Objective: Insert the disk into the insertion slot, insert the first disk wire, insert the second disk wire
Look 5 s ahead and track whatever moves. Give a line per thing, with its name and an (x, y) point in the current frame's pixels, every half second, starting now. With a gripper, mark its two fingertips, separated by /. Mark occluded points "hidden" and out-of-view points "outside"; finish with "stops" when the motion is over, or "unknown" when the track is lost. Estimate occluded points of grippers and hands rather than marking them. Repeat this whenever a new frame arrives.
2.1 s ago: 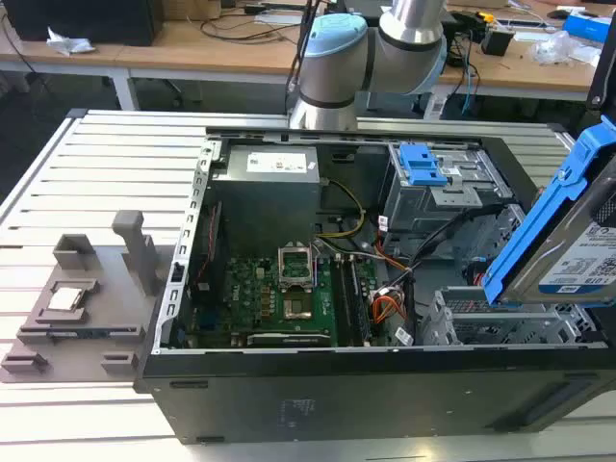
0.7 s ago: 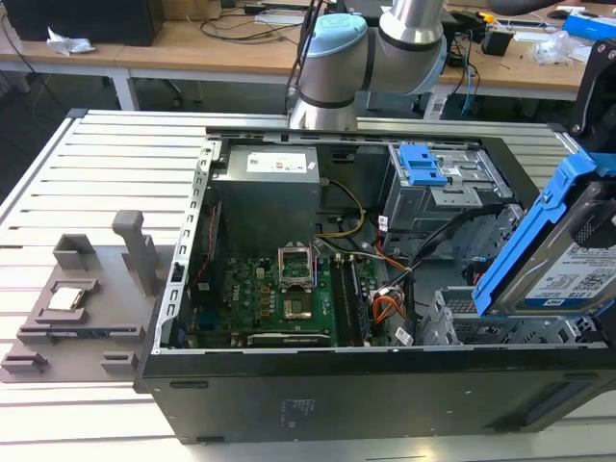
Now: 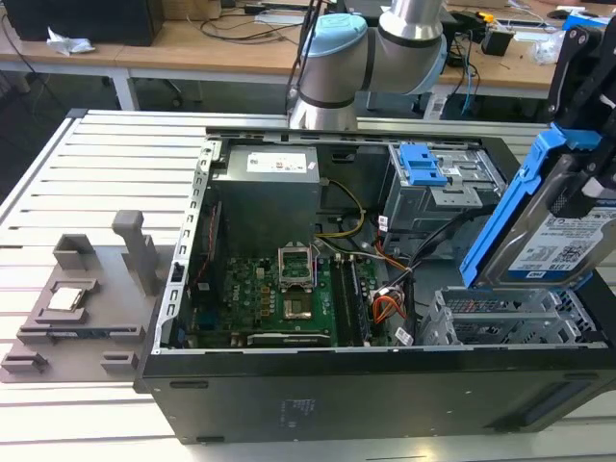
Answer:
hard disk in blue caddy: (567, 214) (557, 227) (552, 235) (547, 241) (543, 245) (539, 251) (538, 252) (535, 257) (532, 263) (530, 265) (519, 278)
gripper: (548, 183)/(566, 207) (538, 198)/(555, 221) (533, 206)/(549, 229) (530, 210)/(545, 234) (525, 215)/(540, 238) (521, 220)/(535, 244) (519, 224)/(533, 247) (517, 227)/(530, 251) (512, 234)/(525, 258) stops

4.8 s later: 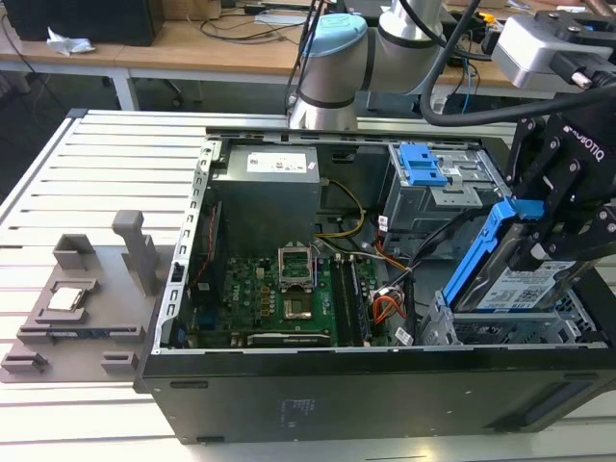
hard disk in blue caddy: (530, 265) (503, 299) (487, 320) stops
gripper: (511, 236)/(524, 259) (511, 236)/(524, 259) (508, 227)/(530, 267) (507, 224)/(533, 269) (509, 231)/(527, 264) (517, 248)/(517, 248) (517, 248)/(517, 249) (518, 255)/(519, 255) (533, 244)/(533, 244) (537, 243)/(537, 244) (534, 238)/(541, 248)

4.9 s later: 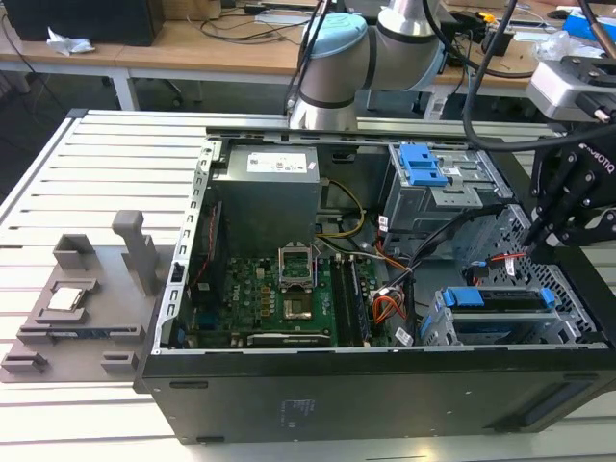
red and orange disk power wire: (506, 258) (506, 258) (506, 258) (506, 258) (507, 258) (508, 257) (507, 258) (502, 259) (503, 266) (503, 272) (500, 272)
gripper: (537, 243)/(538, 244) (533, 236)/(543, 251) (531, 240)/(543, 255) (533, 241)/(545, 255) (539, 242)/(551, 256) (542, 247)/(549, 255) (544, 249)/(548, 254) (533, 252)/(537, 257) (537, 267)/(541, 273) (536, 275)/(540, 280) (524, 275)/(527, 280)

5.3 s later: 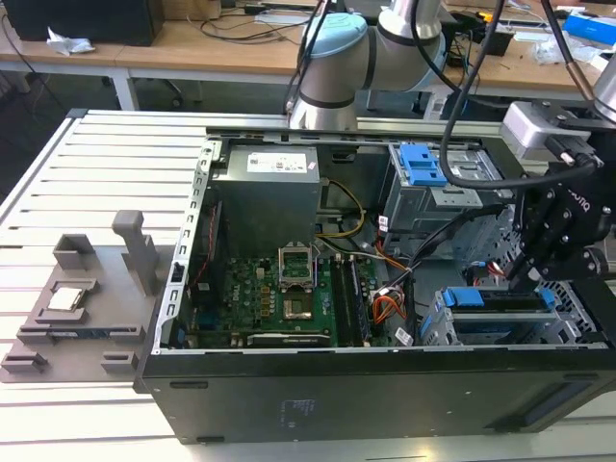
gripper: (522, 274)/(525, 280) (520, 276)/(523, 282) (520, 279)/(523, 284) (520, 280)/(523, 285) (519, 282)/(522, 287) (521, 274)/(528, 285) (539, 259)/(540, 259) (540, 258)/(540, 258) (537, 252)/(544, 263) (527, 247)/(537, 262) (503, 244)/(512, 259)

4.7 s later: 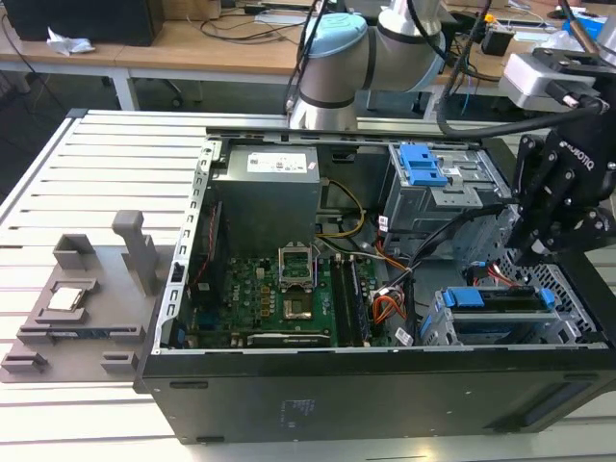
disk data wire with blue connector: (477, 265) (477, 265) (477, 265) (477, 265) (476, 268) (475, 269) (475, 271) (476, 272) (480, 274) (488, 279) (488, 279)
gripper: (517, 241)/(526, 256) (497, 246)/(506, 261) (485, 245)/(493, 260) (482, 251)/(491, 264) (479, 257)/(490, 270) (479, 263)/(490, 276) (481, 266)/(488, 274) (483, 267)/(488, 272) (488, 272)/(493, 278) (494, 274)/(498, 280) (495, 275)/(497, 278)

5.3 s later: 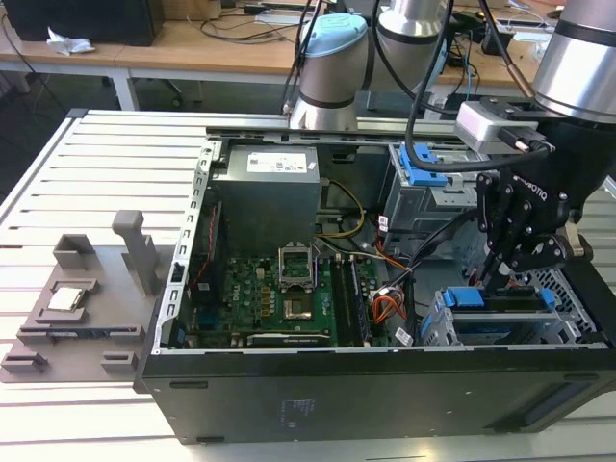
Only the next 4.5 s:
disk data wire with blue connector: (488, 279) (493, 281) (498, 284) (499, 284) (500, 284) (501, 284) (501, 284) (501, 285) (501, 288) (501, 293)
gripper: (494, 275)/(497, 278) (501, 276)/(503, 280) (506, 278)/(509, 281) (509, 281)/(512, 284) (511, 281)/(513, 284) (510, 280)/(512, 283) (510, 279)/(513, 282) (509, 277)/(511, 280) (509, 282)/(512, 285) (510, 285)/(513, 288)

